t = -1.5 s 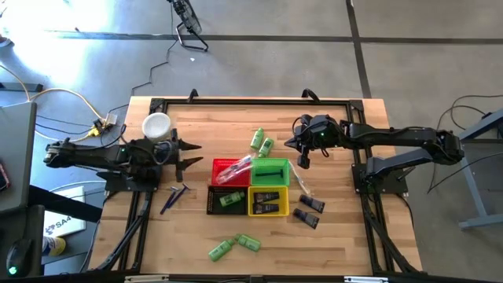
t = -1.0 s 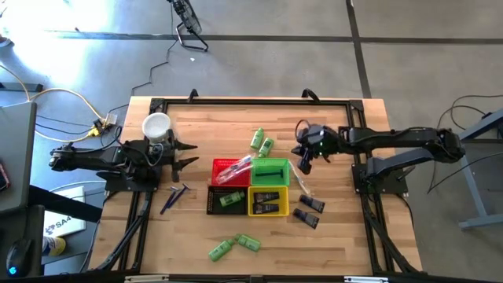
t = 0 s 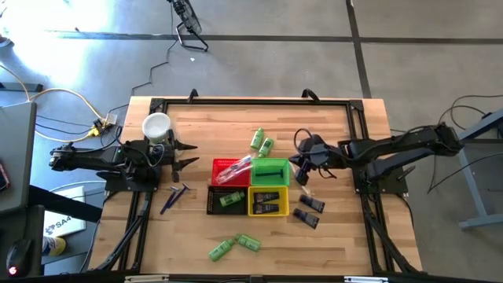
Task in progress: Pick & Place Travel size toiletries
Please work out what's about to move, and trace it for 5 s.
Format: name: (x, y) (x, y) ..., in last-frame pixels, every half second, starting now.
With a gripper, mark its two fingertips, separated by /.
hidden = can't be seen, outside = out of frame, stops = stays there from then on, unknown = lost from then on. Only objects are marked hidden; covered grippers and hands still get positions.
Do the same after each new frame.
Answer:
robot's right gripper: (289, 159)/(289, 159) (294, 170)/(294, 170) (307, 192)/(307, 192) (309, 197)/(310, 196) (305, 199)/(313, 188) (311, 206)/(318, 196) (308, 207)/(314, 196) (309, 206)/(315, 195) (309, 207)/(315, 196) (310, 206)/(314, 199) (313, 209)/(315, 205)

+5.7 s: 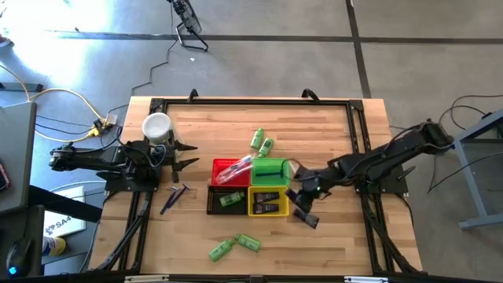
black tube: (297, 199) (281, 199) (273, 200) (271, 201) (268, 202) stops
robot's right gripper: (294, 202)/(296, 199) (273, 194)/(274, 190) (272, 203)/(273, 199) (272, 202)/(274, 197) (274, 206)/(275, 200) (281, 203)/(282, 202) (288, 198)/(288, 198) (276, 180)/(276, 180) (275, 156)/(275, 156) (280, 144)/(280, 144) (304, 172)/(304, 172)

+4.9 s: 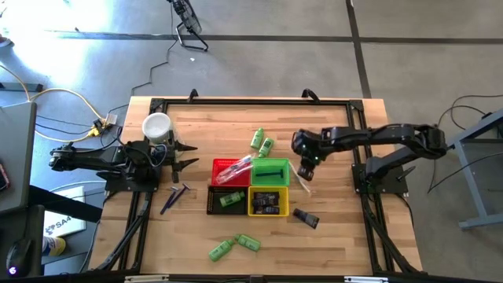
toothbrush in clear wrapper: (299, 178) (299, 178) (299, 178) (299, 178) (299, 178) (299, 178) (299, 176) (298, 167) (294, 150) (266, 147) (247, 152)
robot's right gripper: (300, 167)/(300, 167) (304, 175)/(305, 173) (302, 176)/(308, 169) (300, 178)/(306, 172) (299, 185)/(304, 178) (300, 184)/(303, 179) (301, 182)/(302, 181) (307, 172)/(308, 172) (303, 157)/(303, 157) (267, 150)/(267, 150) (248, 156)/(248, 156)

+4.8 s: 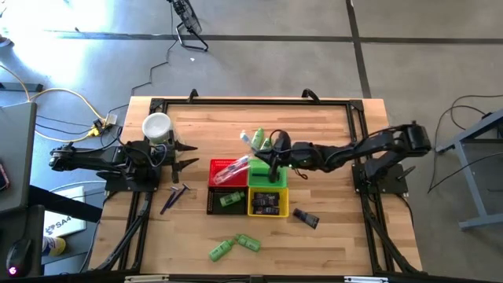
toothbrush in clear wrapper: (254, 148) (237, 157) (230, 167) (229, 169) stops
robot's right gripper: (255, 154)/(256, 153) (235, 164)/(235, 164) (233, 171)/(233, 171) (232, 174)/(232, 173) (233, 174)/(234, 168) (234, 178)/(235, 172) (242, 174)/(243, 170) (242, 176)/(242, 176) (240, 181)/(240, 181) (241, 185)/(241, 184) (240, 177)/(240, 177)

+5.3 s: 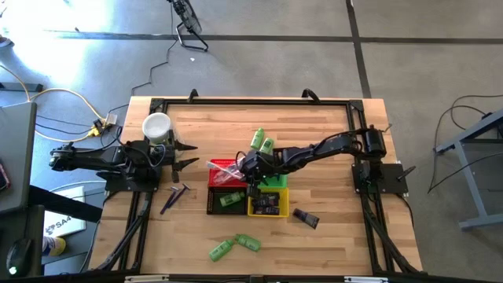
toothbrush in clear wrapper: (226, 171) (226, 171) (226, 171) (225, 171) (225, 171) (244, 168) (257, 182) (255, 178) (246, 177) (240, 176) (240, 176)
robot's right gripper: (241, 181)/(241, 181) (238, 178)/(238, 177) (240, 182)/(241, 175) (242, 181)/(243, 176) (243, 177)/(243, 177) (259, 174)/(259, 174) (272, 184)/(272, 184) (265, 179)/(265, 179) (257, 176)/(257, 176) (252, 168)/(252, 168) (251, 167)/(252, 160)

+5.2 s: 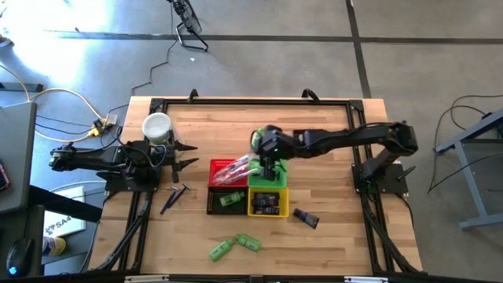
robot's right gripper: (254, 159)/(255, 152) (270, 153)/(271, 148) (275, 154)/(276, 150) (294, 164)/(296, 161) (301, 172)/(305, 167) (302, 187)/(308, 178) (300, 206)/(305, 195) (300, 213)/(305, 203) (296, 218)/(300, 208) stops

